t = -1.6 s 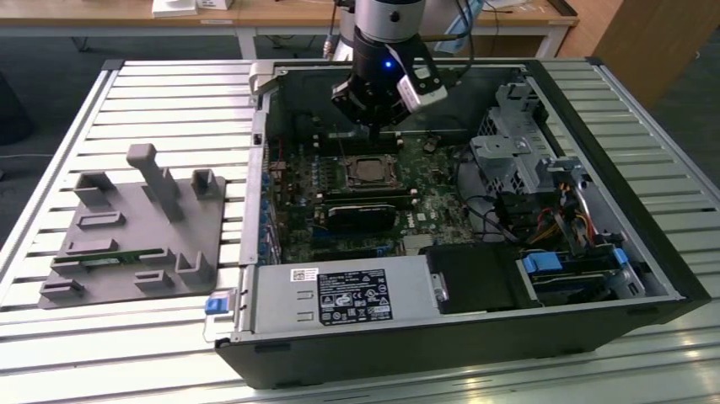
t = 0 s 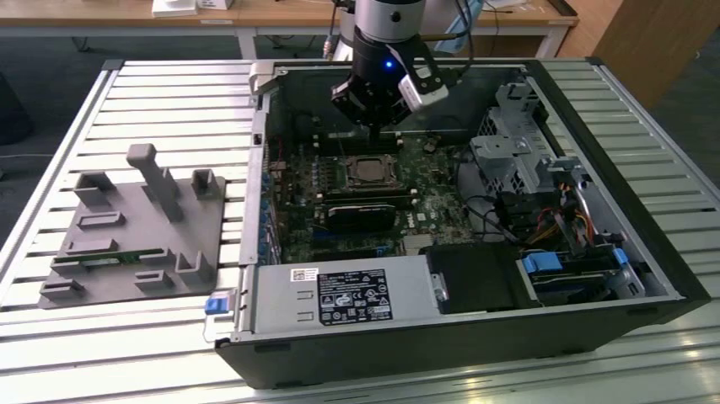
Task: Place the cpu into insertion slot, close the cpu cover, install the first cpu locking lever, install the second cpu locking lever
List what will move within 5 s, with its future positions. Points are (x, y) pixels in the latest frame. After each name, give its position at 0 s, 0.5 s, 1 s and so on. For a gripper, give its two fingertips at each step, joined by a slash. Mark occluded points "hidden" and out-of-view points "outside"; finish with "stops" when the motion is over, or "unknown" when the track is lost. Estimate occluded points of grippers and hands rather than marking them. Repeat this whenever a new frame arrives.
gripper: (372, 152)/(371, 152) (372, 152)/(371, 152) (372, 152)/(371, 152) (372, 152)/(371, 152) (372, 152)/(371, 152) (371, 152)/(371, 152) (369, 152)/(369, 152) (364, 152)/(364, 152) (361, 153)/(360, 153) (357, 153)/(356, 153) (354, 153)/(353, 153)

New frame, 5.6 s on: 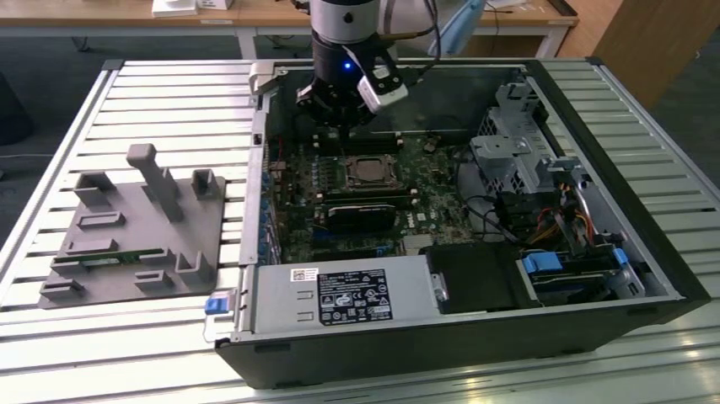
metal CPU locking lever: (341, 145) (341, 145) (341, 145) (341, 145) (341, 145) (341, 145) (341, 145) (342, 144) (346, 143) (353, 143) (361, 147)
gripper: (344, 154)/(344, 154) (338, 154)/(338, 154) (335, 153)/(334, 153) (331, 151)/(331, 151) (330, 148)/(330, 148) (329, 146)/(328, 146) (328, 144)/(328, 144) (330, 143)/(330, 143) (337, 143)/(337, 143) (347, 143)/(347, 143) (349, 142)/(349, 143)

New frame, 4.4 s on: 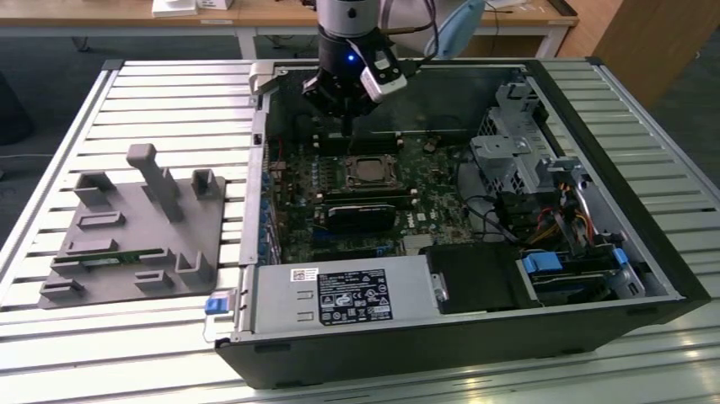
metal CPU locking lever: (351, 143) (359, 146) (364, 148) stops
gripper: (345, 143)/(345, 143) (349, 143)/(349, 143) (349, 140)/(349, 140) (353, 141)/(353, 141) (359, 143)/(359, 143) (360, 147)/(360, 147) (363, 148)/(363, 148) (365, 149)/(365, 149) (367, 150)/(367, 150) (370, 150)/(369, 150) (373, 151)/(373, 151)

